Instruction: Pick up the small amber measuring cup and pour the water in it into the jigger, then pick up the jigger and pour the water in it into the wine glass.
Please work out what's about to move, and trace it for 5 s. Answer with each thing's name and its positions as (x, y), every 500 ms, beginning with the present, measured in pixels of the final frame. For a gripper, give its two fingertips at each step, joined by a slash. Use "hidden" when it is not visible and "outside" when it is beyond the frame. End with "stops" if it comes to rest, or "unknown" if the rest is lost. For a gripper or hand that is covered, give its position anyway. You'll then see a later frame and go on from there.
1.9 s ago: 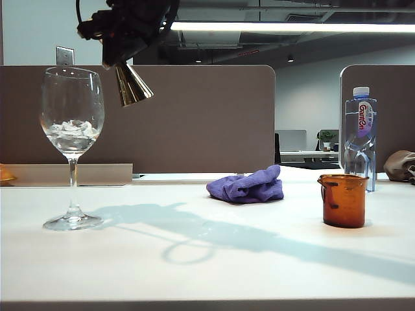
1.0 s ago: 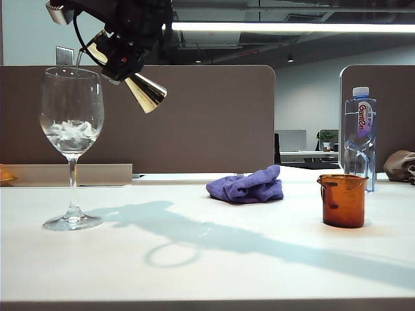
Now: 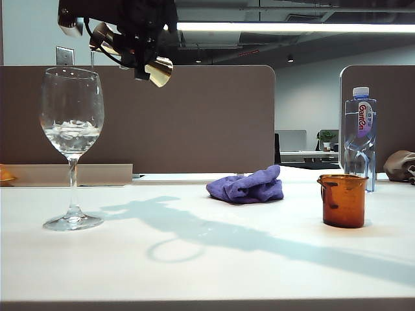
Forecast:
gold metal jigger: (131, 55) (124, 47) (120, 33) (146, 37) (188, 57) (218, 101) (215, 145) (216, 176) (222, 178) stops
robot's right gripper: (122, 66)/(122, 60) (116, 60)/(115, 53) (108, 41)/(106, 34) (126, 41)/(128, 36) (180, 60)/(185, 57) (206, 105)/(212, 106) (202, 144)/(208, 145) (201, 173)/(207, 173) (206, 174)/(214, 174) (192, 174)/(232, 172) (200, 164)/(243, 161)

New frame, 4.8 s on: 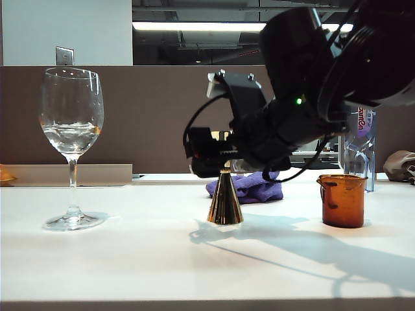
robot's right gripper: (190, 171)/(233, 168) (248, 127)/(295, 127) (345, 98)/(347, 99) (409, 77)/(411, 77) outside outside outside outside stops

